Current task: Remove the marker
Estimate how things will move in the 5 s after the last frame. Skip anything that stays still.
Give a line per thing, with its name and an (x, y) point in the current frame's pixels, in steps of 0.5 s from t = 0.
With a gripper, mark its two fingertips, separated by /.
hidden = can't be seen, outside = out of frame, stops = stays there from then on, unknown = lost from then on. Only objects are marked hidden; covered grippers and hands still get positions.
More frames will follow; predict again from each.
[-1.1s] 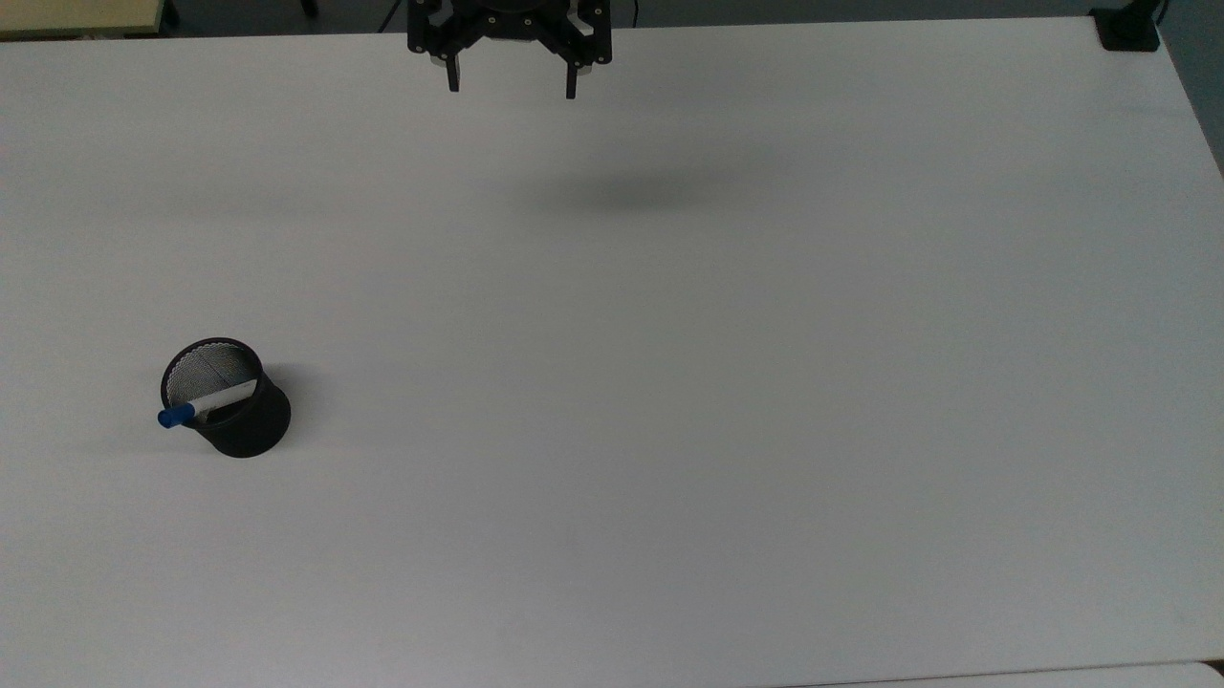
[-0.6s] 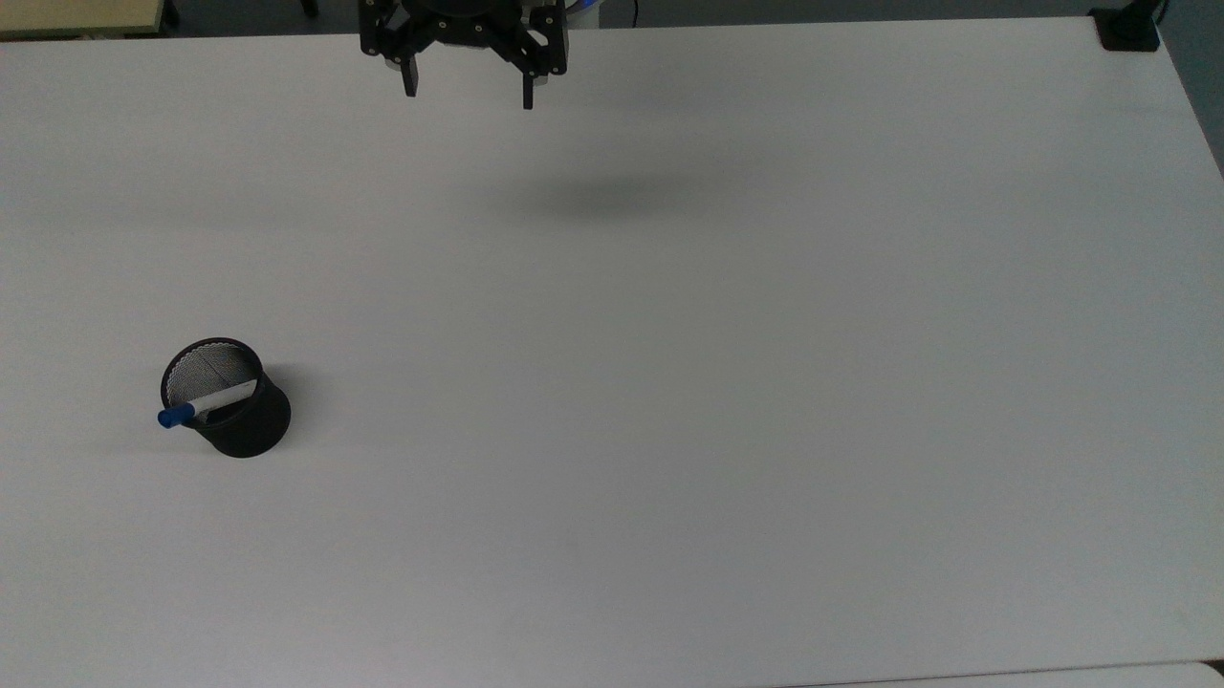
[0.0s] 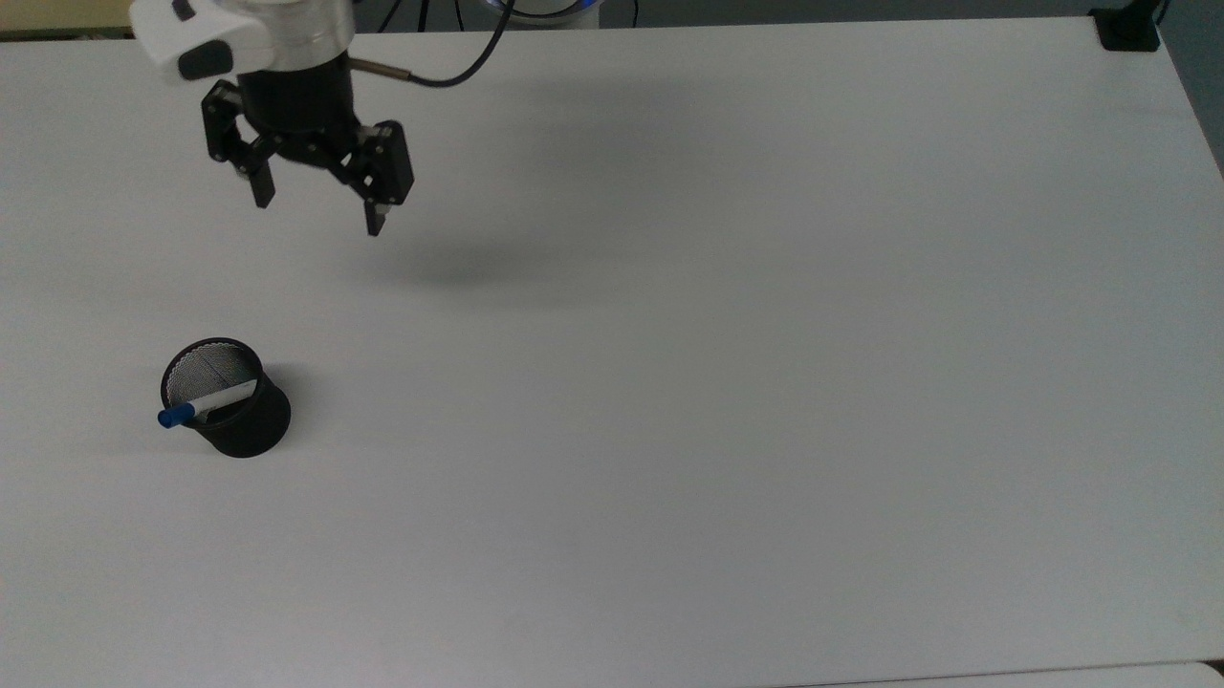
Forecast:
white marker with blue cap: (214, 399) (214, 399) (214, 399) (214, 399) (214, 399) (216, 405) (146, 370) (246, 337) (391, 355) (441, 369) (464, 398)
gripper: (269, 203)/(370, 228) (135, 301)/(224, 342) (77, 357)/(159, 402) (101, 378)/(178, 418) (144, 418)/(194, 444) (163, 438)/(178, 446) (87, 403)/(104, 411) (187, 373)/(206, 378) (370, 409)/(387, 411) (423, 428)/(440, 430) (418, 405)/(512, 411)

